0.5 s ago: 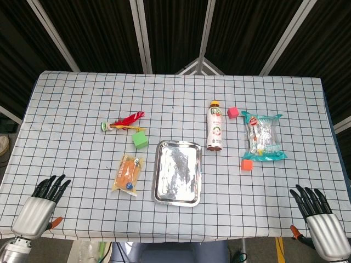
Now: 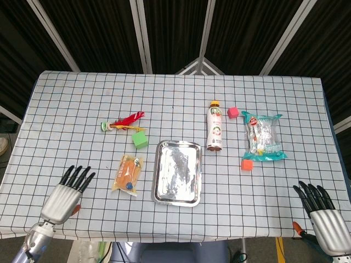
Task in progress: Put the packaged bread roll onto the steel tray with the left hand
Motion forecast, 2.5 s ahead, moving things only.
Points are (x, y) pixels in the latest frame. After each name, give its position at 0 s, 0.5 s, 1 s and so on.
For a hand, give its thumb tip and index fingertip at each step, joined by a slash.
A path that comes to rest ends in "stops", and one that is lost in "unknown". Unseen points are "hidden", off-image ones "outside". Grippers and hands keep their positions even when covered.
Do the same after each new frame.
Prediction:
packaged bread roll: (128, 174) (128, 174) (131, 167) (135, 176) (168, 180) (186, 180)
left robot hand: (80, 206)/(94, 173) (120, 186)/(135, 162) (130, 180)/(144, 161) (138, 183)/(148, 169) (170, 187)/(182, 169) (185, 189)/(201, 168)
right robot hand: (294, 222)/(294, 186) (302, 214)/(306, 178) (312, 210)/(320, 174) (310, 210)/(318, 174) (307, 211)/(313, 174) (310, 212)/(317, 175)

